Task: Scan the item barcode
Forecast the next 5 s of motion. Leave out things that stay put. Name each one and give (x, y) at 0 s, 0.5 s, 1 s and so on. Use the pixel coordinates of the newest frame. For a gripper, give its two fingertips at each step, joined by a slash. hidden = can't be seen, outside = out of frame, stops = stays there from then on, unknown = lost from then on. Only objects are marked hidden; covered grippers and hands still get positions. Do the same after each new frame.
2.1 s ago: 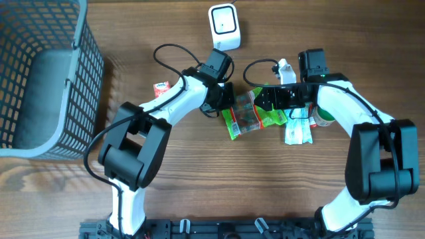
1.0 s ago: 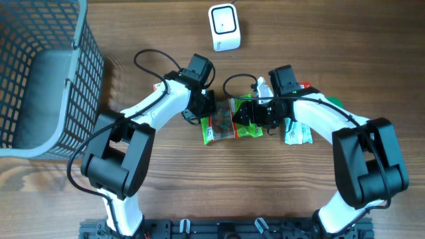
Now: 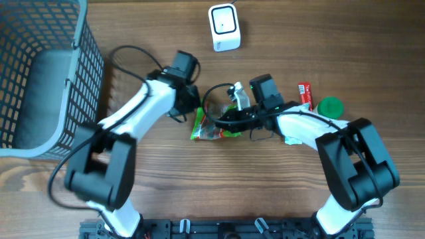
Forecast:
green snack bag: (216, 123) (235, 123) (241, 96) (253, 31) (242, 16) (231, 1) (224, 7) (216, 13) (232, 19) (242, 56) (251, 93)
left gripper: (194, 110)/(200, 104) (161, 91)/(167, 87) (149, 87)/(158, 84) stops
right gripper: (215, 123)/(218, 120) (237, 126)/(239, 123) (245, 104)/(247, 100) (262, 49)/(264, 45) outside outside (223, 4)/(228, 4) (215, 11)/(221, 10) (229, 15)/(236, 13) (232, 46)/(238, 46) (235, 77)/(240, 79)

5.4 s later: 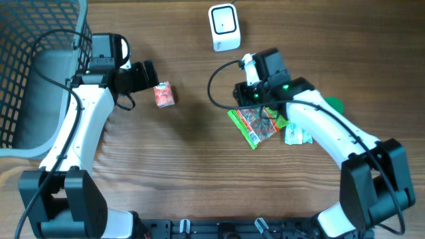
green snack bag: (258, 122) (272, 124) (286, 126) (292, 132) (296, 139) (300, 146) stops
small red and white packet: (164, 94) (164, 94) (164, 94) (164, 94) (164, 94) (164, 94) (176, 102) (194, 113) (208, 120) stops
white and teal pouch: (297, 123) (301, 123) (304, 122) hidden hidden hidden hidden hidden (313, 125) hidden hidden
left gripper: (149, 87)/(158, 84) (149, 87)/(158, 84) (149, 87)/(158, 84) (152, 88)/(161, 84) (155, 89)/(165, 85) (159, 89)/(169, 86) (173, 102)/(183, 99) (193, 116)/(204, 113) (203, 120)/(213, 117) (186, 111)/(195, 108) (169, 103)/(177, 99)
right gripper: (237, 102)/(242, 106) (238, 110)/(242, 113) (238, 118)/(243, 121) (233, 118)/(237, 119) (226, 116)/(230, 115) (219, 113)/(222, 110) (223, 115)/(225, 112) (232, 116)/(234, 112) (235, 114)/(237, 110) (222, 115)/(225, 111) (210, 115)/(212, 111)

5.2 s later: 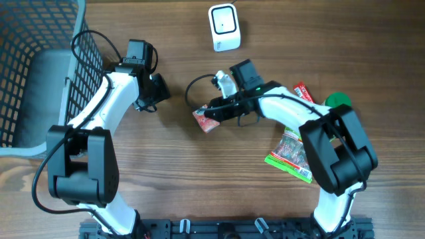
small red and white packet: (206, 119) (206, 119) (217, 116) (240, 112) (254, 115) (261, 90) (280, 27) hidden hidden hidden (261, 119)
right gripper: (205, 115)/(207, 111) (207, 115)/(209, 111) (220, 114)/(222, 110) (246, 111)/(248, 107) (260, 113)/(262, 110) (266, 90)/(267, 86) (276, 30)/(277, 24) (264, 32)/(265, 26) (252, 35)/(252, 28) (255, 82)/(259, 79) (265, 109)/(277, 108)

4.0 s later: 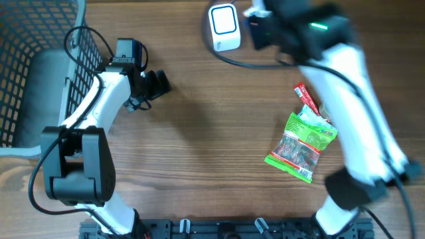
left gripper: (163, 94)/(171, 90) (163, 94)/(171, 90) (163, 94)/(171, 90) (163, 94)/(171, 90) (163, 94)/(171, 90) (163, 94)/(171, 90) (163, 94)/(171, 90) (163, 94)/(171, 90) (163, 94)/(171, 90) (163, 94)/(171, 90) (99, 94)/(120, 83)
right gripper: (252, 35)/(252, 28) (255, 82)/(259, 79) (265, 109)/(277, 108) (286, 105)/(314, 101) (306, 101)/(351, 94) (342, 139)/(393, 131) (328, 139)/(374, 133) (299, 123)/(338, 119) (296, 124)/(334, 118) stops

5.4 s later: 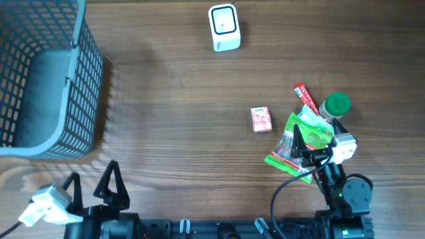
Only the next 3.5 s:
left gripper: (75, 173)/(114, 161) (94, 117)/(131, 121) (118, 123)/(150, 121) (119, 124)/(155, 125) (120, 124)/(158, 128) stops

